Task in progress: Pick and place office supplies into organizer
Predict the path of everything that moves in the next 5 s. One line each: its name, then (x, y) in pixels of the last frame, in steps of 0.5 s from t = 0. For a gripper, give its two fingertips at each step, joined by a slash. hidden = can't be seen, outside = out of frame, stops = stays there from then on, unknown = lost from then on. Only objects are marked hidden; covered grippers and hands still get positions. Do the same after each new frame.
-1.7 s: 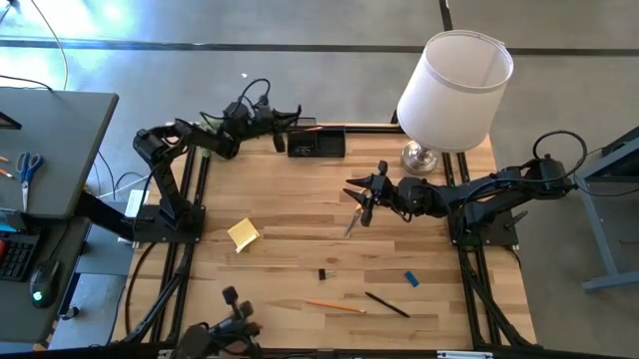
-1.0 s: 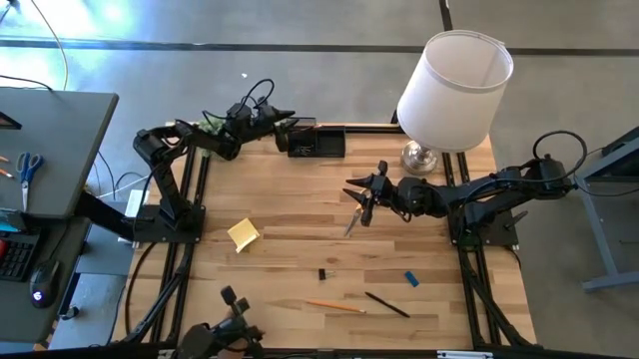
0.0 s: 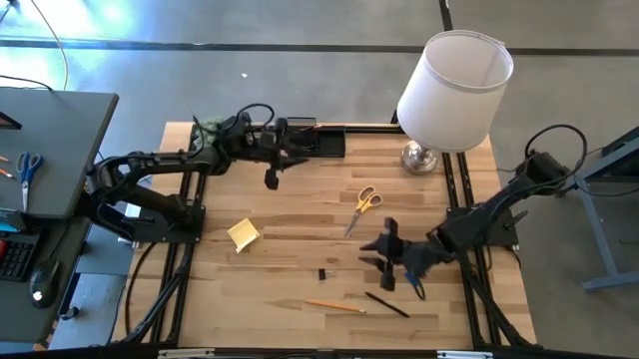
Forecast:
black pen: (387, 305) (387, 305) (387, 305) (387, 305) (387, 305) (387, 305) (387, 296) stops
robot's left gripper: (310, 154)/(309, 159) (321, 175)/(320, 180) (328, 185)/(327, 191) (329, 197)/(329, 203) (330, 207)/(329, 213) (331, 207)/(331, 212) (331, 207)/(331, 212) (330, 225)/(328, 231) stops
robot's right gripper: (360, 259)/(360, 250) (365, 297)/(367, 289) (389, 323)/(391, 315) (405, 323)/(407, 315) (406, 318)/(408, 313) (405, 316)/(407, 311) (407, 303)/(407, 303) (405, 284)/(405, 284) (398, 303)/(400, 296) stops

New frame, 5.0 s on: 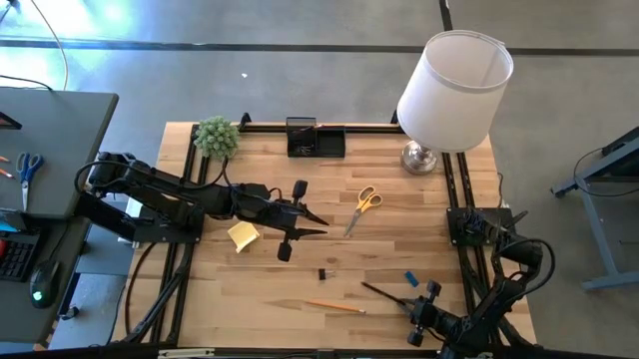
black pen: (383, 293) (382, 270) (381, 246) (365, 224) (349, 201) (341, 196) (341, 196) (341, 196) (341, 198) (337, 191) (341, 192)
robot's left gripper: (329, 227)/(327, 232) (329, 227)/(328, 232) (326, 228)/(326, 234) (331, 209)/(331, 225) (345, 199)/(345, 211) (342, 194)/(343, 205) (344, 193)/(344, 203) (344, 192)/(345, 202) (343, 195)/(343, 197) (340, 192)/(341, 192) (335, 180)/(335, 180)
robot's right gripper: (399, 301)/(400, 299) (397, 283)/(398, 282) (397, 253)/(397, 252) (372, 220)/(373, 219) (358, 197)/(358, 196) (356, 202)/(357, 201) (357, 202)/(358, 201) (357, 202)/(358, 201) (357, 202)/(357, 201) (357, 204)/(359, 199) (379, 227)/(380, 221)

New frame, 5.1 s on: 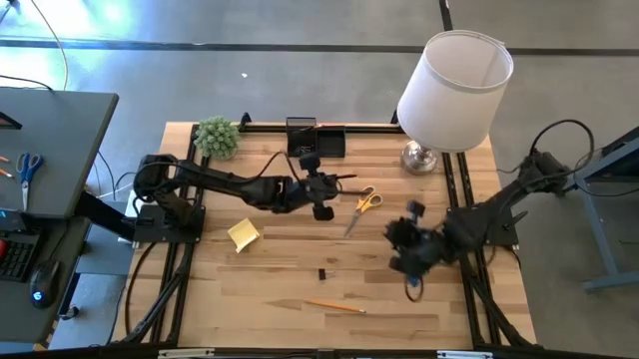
black pen: (342, 192) (316, 120) (310, 112) (307, 116) (305, 120) stops
robot's left gripper: (336, 178)/(336, 178) (332, 144)/(332, 144) (312, 114)/(312, 114) (311, 112)/(311, 112) (307, 119)/(308, 122) (316, 125)/(317, 128) (322, 176)/(322, 176) (318, 248)/(318, 248) (305, 270)/(305, 270) (309, 252)/(309, 252) (316, 258)/(316, 258)
robot's right gripper: (383, 234)/(384, 229) (382, 247)/(383, 242) (375, 242)/(376, 237) (372, 243)/(373, 238) (371, 239)/(372, 233) (368, 238)/(368, 232) (366, 263)/(365, 258) (371, 290)/(370, 285) (363, 309)/(362, 304) (363, 318)/(362, 312) (363, 317)/(362, 308)

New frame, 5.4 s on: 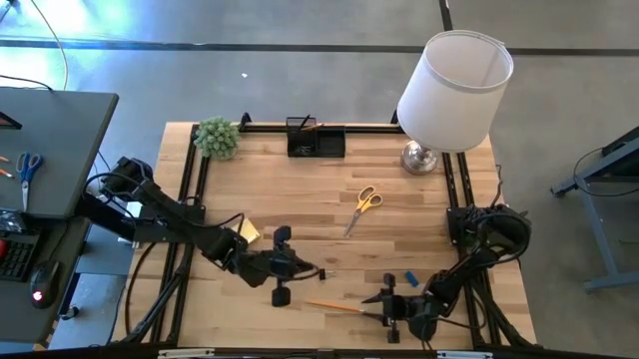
orange pencil: (335, 306) (335, 306) (335, 306) (335, 309) (338, 294) (339, 255) (333, 185) (323, 141) (320, 131) (318, 125) (318, 126)
robot's left gripper: (314, 266)/(314, 266) (316, 266)/(316, 266) (315, 266)/(315, 266) (316, 266)/(316, 266) (315, 266)/(315, 267) (316, 254)/(316, 255) (313, 219)/(313, 219) (306, 182)/(306, 183) (300, 173)/(300, 173) (288, 174)/(288, 174) (279, 172)/(279, 172)
robot's right gripper: (363, 314)/(363, 304) (366, 318)/(366, 309) (358, 316)/(358, 308) (358, 313)/(359, 310) (359, 304)/(359, 304) (364, 260)/(364, 260) (356, 187)/(356, 186) (341, 138)/(341, 138) (338, 119)/(338, 118) (335, 123)/(335, 122) (334, 126)/(335, 125)

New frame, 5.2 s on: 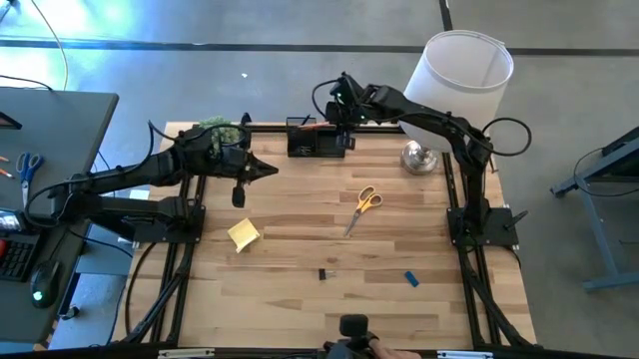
orange pencil: (318, 127) (318, 142) (318, 145) (318, 145) (318, 145) (319, 145) (321, 144) (324, 151) (328, 162) (328, 160) (325, 167)
robot's left gripper: (278, 171)/(278, 171) (278, 171)/(278, 171) (277, 172)/(277, 172) (275, 171)/(275, 172) (276, 171)/(276, 171) (276, 171)/(276, 171) (275, 168)/(275, 168) (287, 172)/(287, 172) (316, 167)/(314, 177) (324, 156)/(323, 170) (323, 162)/(323, 170)
robot's right gripper: (336, 125)/(336, 124) (331, 123)/(331, 118) (334, 148)/(335, 143) (326, 154)/(328, 150) (327, 154)/(330, 145) (330, 157)/(332, 152) (332, 151)/(332, 150) (333, 161)/(333, 160) (340, 172)/(340, 172) stops

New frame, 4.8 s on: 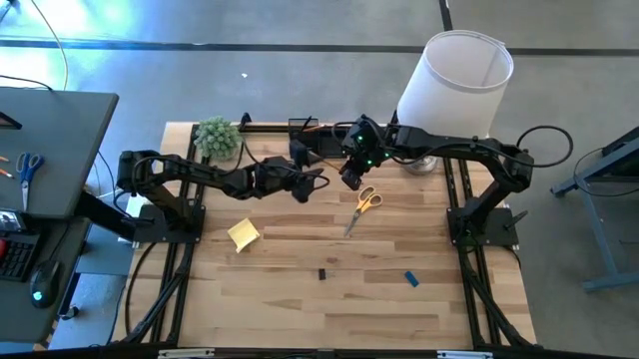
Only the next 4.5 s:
orange pencil: (326, 163) (323, 173) (323, 176) (323, 178) (326, 177) (330, 174) (328, 170) (318, 164) (310, 160) (312, 160)
robot's left gripper: (324, 159)/(324, 169) (323, 162)/(322, 170) (323, 165)/(323, 169) (322, 169)/(322, 170) (321, 169)/(321, 169) (324, 167)/(324, 167) (324, 168)/(324, 168) (312, 166)/(312, 166) stops
robot's right gripper: (340, 173)/(340, 172) (337, 183)/(337, 182) (336, 185)/(337, 184) (336, 185)/(337, 184) (336, 184)/(337, 183) (341, 183)/(344, 178) (362, 170)/(364, 160) (346, 169)/(347, 158) (321, 166)/(322, 149) (320, 161)/(321, 159)

